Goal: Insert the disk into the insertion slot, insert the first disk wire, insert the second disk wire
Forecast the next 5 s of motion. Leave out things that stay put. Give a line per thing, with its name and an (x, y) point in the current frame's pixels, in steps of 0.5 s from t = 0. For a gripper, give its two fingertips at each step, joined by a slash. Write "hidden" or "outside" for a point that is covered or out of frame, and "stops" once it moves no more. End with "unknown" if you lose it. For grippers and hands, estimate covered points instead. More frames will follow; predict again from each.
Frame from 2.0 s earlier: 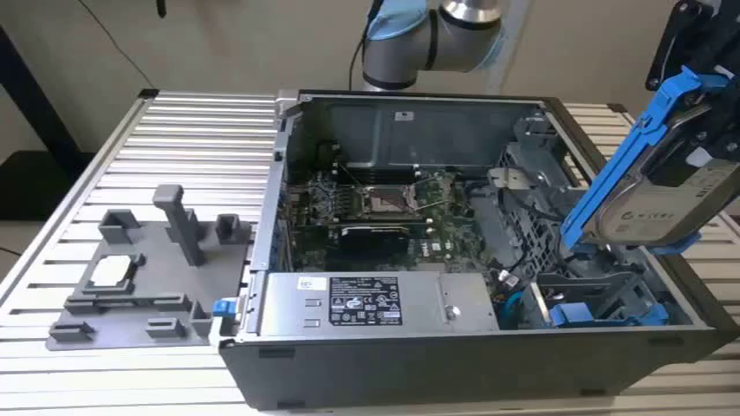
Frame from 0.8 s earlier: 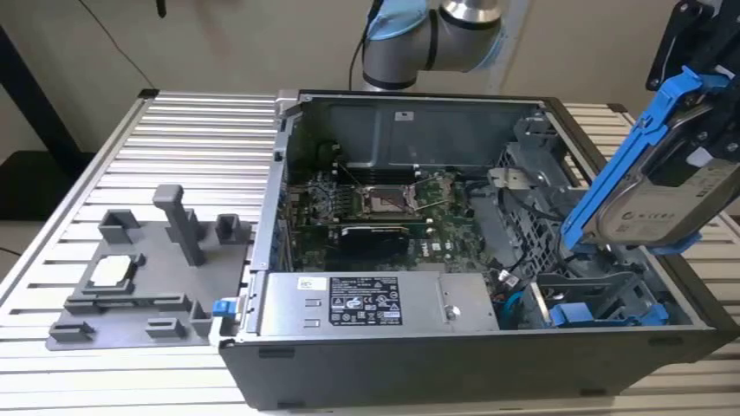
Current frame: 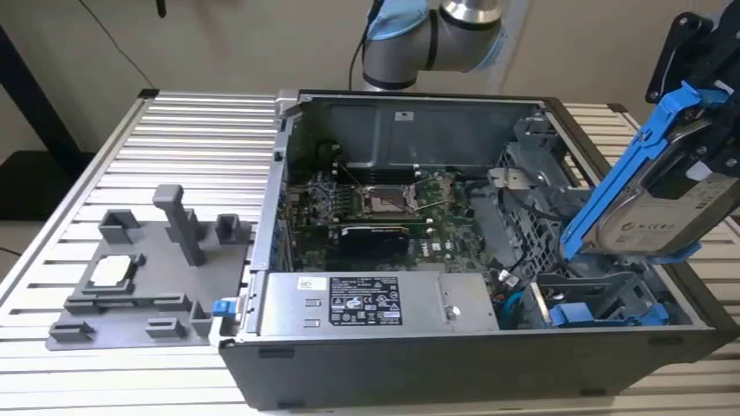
hard disk in blue caddy: (675, 179) (674, 184) (672, 190) (667, 197) (663, 205) (660, 209) (659, 210) (653, 219) (649, 225) (646, 230) (644, 233)
gripper: (642, 174)/(660, 196) (639, 181)/(658, 203) (638, 185)/(656, 207) (633, 191)/(651, 213) (629, 197)/(646, 219) (624, 204)/(640, 226) (624, 204)/(640, 226) (619, 210)/(636, 232) (614, 217)/(630, 239) (610, 220)/(626, 241) (609, 223)/(624, 245)

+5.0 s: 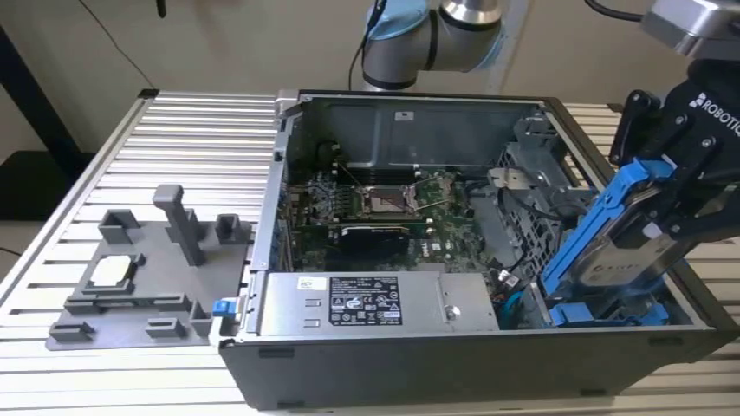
hard disk in blue caddy: (644, 233) (641, 238) (637, 243) (633, 247) (629, 253) (624, 258) (609, 277) (585, 309) stops
gripper: (609, 223)/(624, 245) (605, 228)/(620, 249) (603, 231)/(618, 252) (601, 236)/(615, 257) (597, 242)/(611, 263) (593, 247)/(607, 268) (591, 246)/(608, 271) (591, 240)/(613, 273) (598, 238)/(620, 272) (612, 237)/(636, 270) (628, 234)/(653, 267)

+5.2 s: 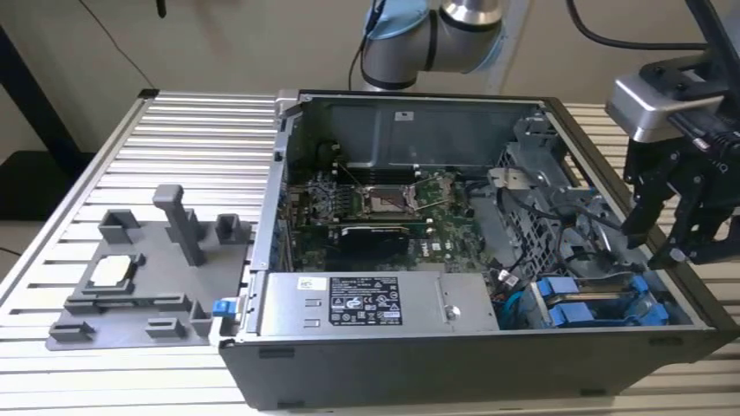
gripper: (634, 233)/(659, 265) (649, 228)/(676, 261) (650, 227)/(678, 259) (650, 226)/(679, 257) (646, 220)/(673, 250) (641, 218)/(668, 247) (638, 219)/(665, 246) (636, 221)/(663, 248) (633, 224)/(659, 250) stops

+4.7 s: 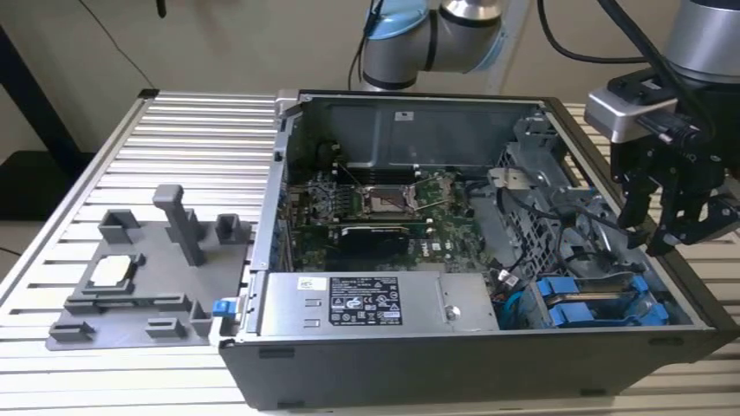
gripper: (629, 226)/(657, 252) (627, 229)/(654, 254) (629, 233)/(650, 253) (631, 233)/(652, 252) (631, 234)/(652, 253) (634, 239)/(648, 251) (636, 241)/(646, 250) (637, 242)/(644, 249) (636, 242)/(643, 249) (626, 243)/(634, 250) (620, 246)/(627, 252)

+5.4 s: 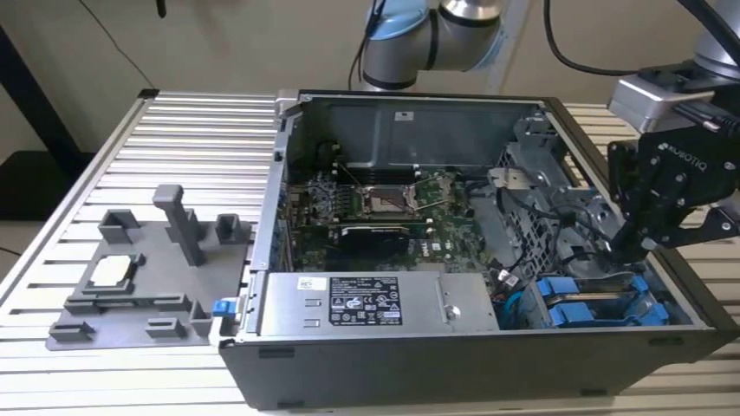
gripper: (622, 252)/(629, 259) (625, 258)/(632, 266) (623, 260)/(630, 267) (619, 257)/(625, 264) (619, 261)/(625, 269) (617, 265)/(623, 272) (615, 267)/(622, 274) stops

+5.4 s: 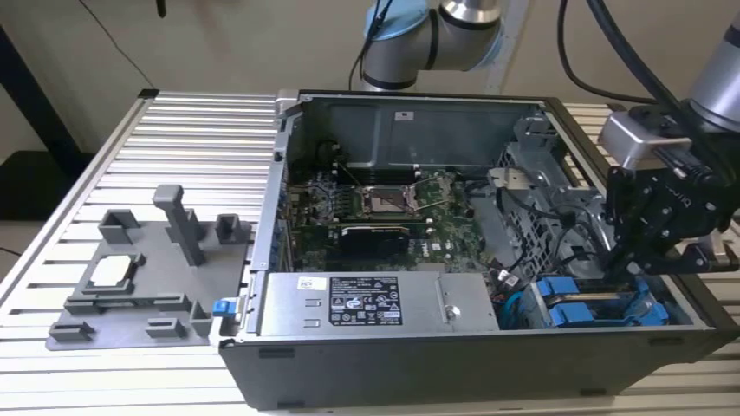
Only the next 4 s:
gripper: (612, 272)/(618, 279) (611, 274)/(616, 281) (609, 276)/(614, 283) (607, 271)/(616, 284) (615, 261)/(625, 275) (627, 247)/(638, 261) (640, 232)/(652, 246) (646, 225)/(658, 238) (646, 225)/(658, 238)

